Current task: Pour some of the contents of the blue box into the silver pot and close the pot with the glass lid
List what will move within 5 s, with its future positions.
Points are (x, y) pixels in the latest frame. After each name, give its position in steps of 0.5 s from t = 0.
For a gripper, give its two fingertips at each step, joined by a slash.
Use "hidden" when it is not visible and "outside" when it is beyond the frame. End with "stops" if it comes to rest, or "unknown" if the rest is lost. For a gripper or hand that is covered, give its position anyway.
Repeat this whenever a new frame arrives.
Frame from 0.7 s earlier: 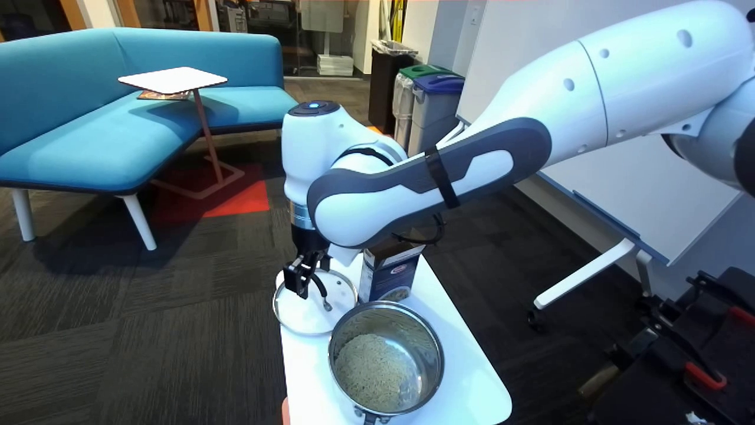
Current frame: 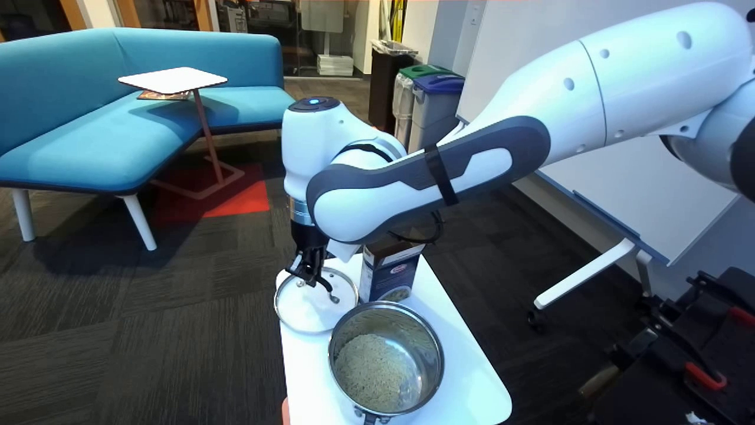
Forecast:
glass lid with black handle: (316, 300) (310, 283) (304, 266) (297, 236) (306, 234) (319, 255) (339, 288) (398, 335) (418, 341) (410, 339) (397, 336)
gripper: (315, 278)/(311, 283) (311, 268)/(307, 272) (305, 244)/(300, 248) (297, 212)/(292, 216) (304, 209)/(300, 213) (317, 225)/(313, 230) (338, 254)/(334, 261) (400, 299)/(398, 307) (417, 304)/(416, 312) (413, 307)/(412, 315) (395, 299)/(393, 306)

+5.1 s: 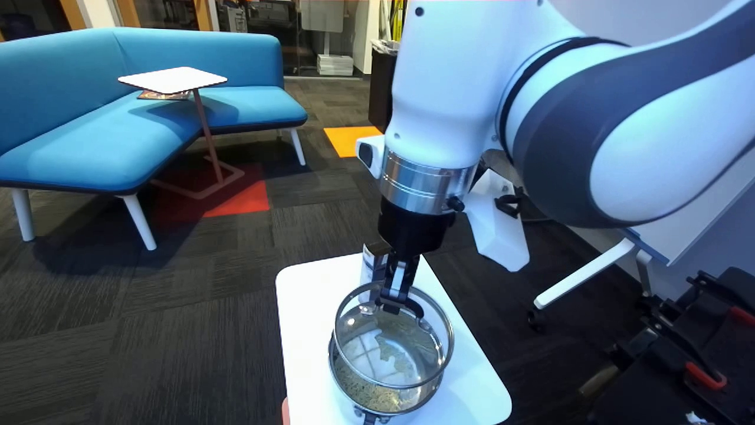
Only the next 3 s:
glass lid with black handle: (393, 335) (382, 345) (381, 348) (385, 351) stops
gripper: (391, 300)/(389, 308) (378, 312)/(375, 320) (377, 317)/(374, 325) (382, 319)/(379, 327) (384, 311)/(378, 334) (392, 288)/(381, 335) (436, 246)/(440, 294)

